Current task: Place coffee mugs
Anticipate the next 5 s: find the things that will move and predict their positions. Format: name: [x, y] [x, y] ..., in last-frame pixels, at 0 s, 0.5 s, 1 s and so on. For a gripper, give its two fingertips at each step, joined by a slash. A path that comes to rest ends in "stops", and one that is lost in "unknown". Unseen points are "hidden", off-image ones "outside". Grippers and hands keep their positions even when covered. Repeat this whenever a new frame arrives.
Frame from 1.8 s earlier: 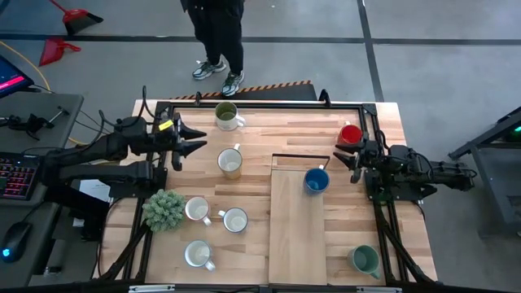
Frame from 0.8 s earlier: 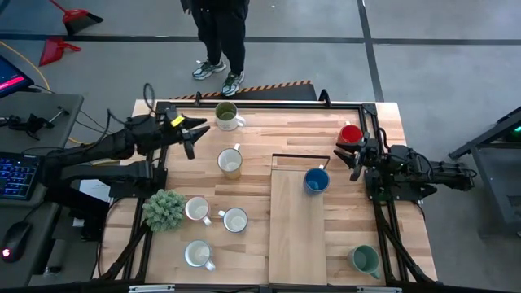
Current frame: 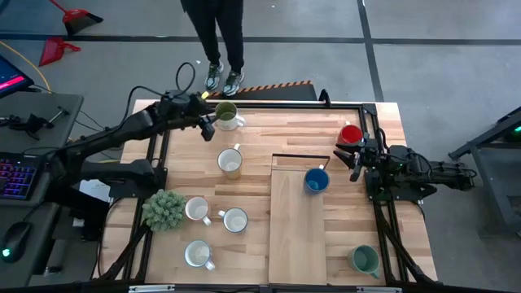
robot's left gripper: [216, 110]/[220, 115] [228, 105]/[231, 110] [234, 110]/[238, 114] [235, 110]/[238, 115] [236, 110]/[240, 115] [237, 110]/[240, 114] [237, 112]/[240, 117] [238, 114]/[241, 119] stops

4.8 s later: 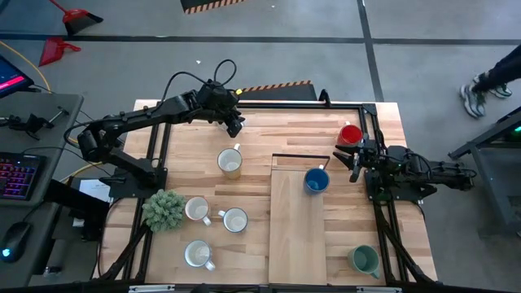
white mug with green interior: [229, 116] [229, 116] [229, 116] [229, 116] [229, 116] [229, 116] [229, 116] [229, 115] [231, 113] [232, 111] [248, 115]
robot's left gripper: [241, 114]/[244, 119] [234, 115]/[237, 120] [221, 110]/[226, 115] [226, 119]/[231, 125] [228, 120]/[232, 126] [230, 121]/[232, 124] [232, 123]/[232, 123] [232, 124]/[232, 124] [232, 125]/[232, 125] [234, 119]/[234, 119] [246, 123]/[246, 123]

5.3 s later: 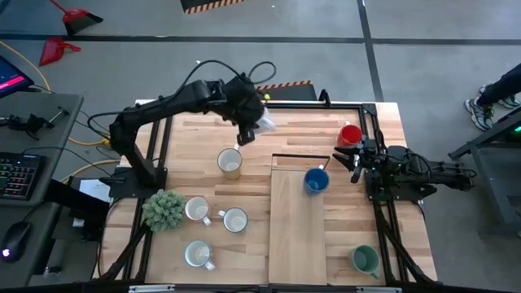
white mug with green interior: [258, 117] [276, 154] [284, 173] [286, 180] [288, 184] [287, 181] [286, 179] [288, 181] [290, 184] [290, 185] [289, 188]
robot's left gripper: [259, 127]/[259, 127] [273, 166]/[273, 166] [277, 184]/[277, 184] [282, 198]/[282, 198] [284, 193]/[284, 193] [283, 187]/[283, 187] [283, 187]/[283, 187] [284, 190]/[284, 190] [287, 193]/[287, 193] [288, 195]/[288, 198] [293, 194]/[292, 197]

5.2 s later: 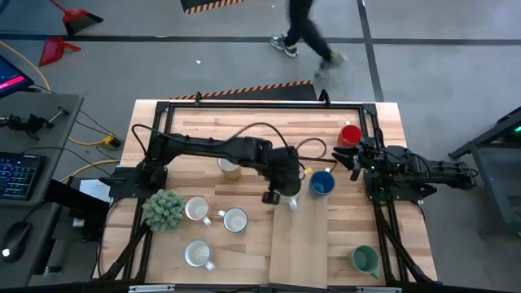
robot's left gripper: [287, 183]/[286, 186] [263, 178]/[262, 181] [271, 182]/[271, 185] [276, 193]/[276, 196] [274, 194]/[274, 197] [278, 192]/[278, 195] [278, 190]/[278, 192] [265, 174]/[264, 177] [220, 155]/[220, 158] [204, 166]/[203, 169] [218, 173]/[216, 175]
robot's right gripper: [332, 153]/[333, 149] [331, 154]/[333, 150] [331, 154]/[333, 150] [331, 154]/[333, 150] [331, 155]/[332, 151] [331, 155]/[332, 151] [331, 156]/[332, 151] [341, 153]/[341, 147] [355, 139]/[355, 132] [356, 130]/[358, 125] [358, 127]/[360, 122]

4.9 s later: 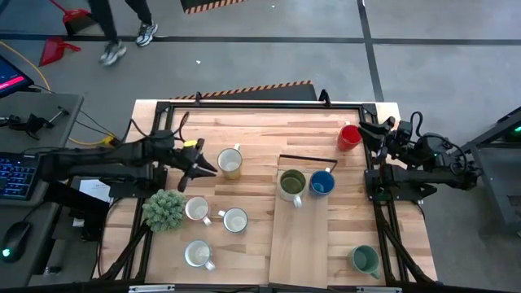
red mug: [349, 137] [349, 137] [349, 137] [349, 137] [349, 137] [349, 137] [349, 136] [347, 135] [334, 119] [313, 113] [313, 133]
robot's left gripper: [218, 172]/[217, 175] [218, 162]/[217, 165] [219, 159]/[218, 161] [219, 159]/[218, 162] [217, 163]/[216, 165] stops
robot's right gripper: [357, 128]/[359, 123] [356, 117]/[360, 111] [368, 115]/[375, 111] [346, 99]/[353, 97] [350, 119]/[357, 117] [337, 139]/[346, 136] [334, 147]/[342, 144] [334, 142]/[334, 142] [322, 119]/[322, 119] [307, 120]/[307, 120] [308, 146]/[308, 146]

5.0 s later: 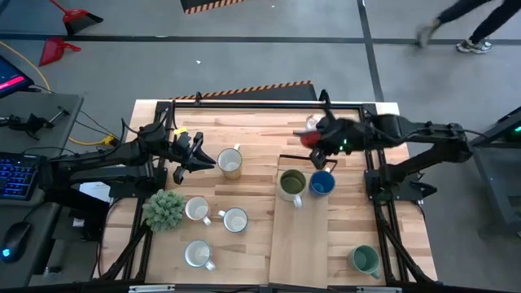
red mug: [313, 133] [301, 166] [289, 200] [289, 212] [287, 213] [287, 212] [287, 211] [287, 210] [287, 210] hidden hidden
robot's right gripper: [308, 146]/[308, 146] [296, 182]/[296, 182] [285, 217]/[285, 217] [287, 227]/[287, 227] [287, 226]/[287, 226] [283, 223]/[283, 223] [283, 222]/[283, 222] [282, 221]/[282, 221] [282, 222]/[283, 218] [281, 219]/[283, 212] [280, 218]/[282, 209]

